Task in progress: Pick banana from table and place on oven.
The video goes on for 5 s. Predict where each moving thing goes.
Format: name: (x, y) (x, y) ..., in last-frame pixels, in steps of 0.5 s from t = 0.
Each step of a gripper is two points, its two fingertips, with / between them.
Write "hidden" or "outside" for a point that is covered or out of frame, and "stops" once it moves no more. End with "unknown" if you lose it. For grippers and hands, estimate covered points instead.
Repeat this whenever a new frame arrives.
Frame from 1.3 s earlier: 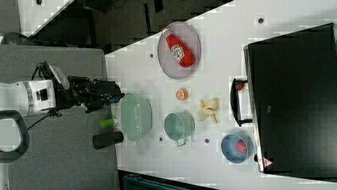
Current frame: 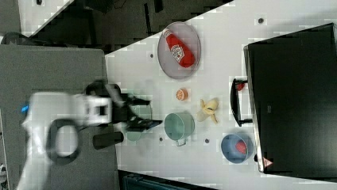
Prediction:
peeled yellow plush banana: (209, 110) (209, 110) (209, 110) (207, 109) (189, 104) (170, 99) (141, 93) (188, 95) (235, 98) (274, 99) (275, 94)
black robot gripper: (151, 103)/(162, 122) (183, 107)/(194, 124) (193, 108)/(205, 124) (200, 109)/(212, 123) (182, 106)/(195, 117) (165, 103)/(178, 112) (135, 97)/(151, 105) (181, 100)/(196, 109) (227, 103)/(242, 113) (261, 105)/(276, 117) (243, 104)/(261, 124)

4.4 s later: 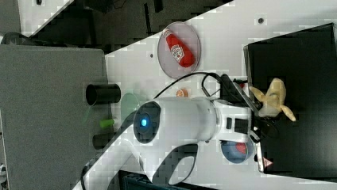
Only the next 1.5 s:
peeled yellow plush banana: (273, 100) (275, 95) (276, 91) (276, 91)
black robot gripper: (264, 105)/(279, 115) (247, 104)/(264, 122) (212, 98)/(230, 121) (147, 83)/(165, 101)

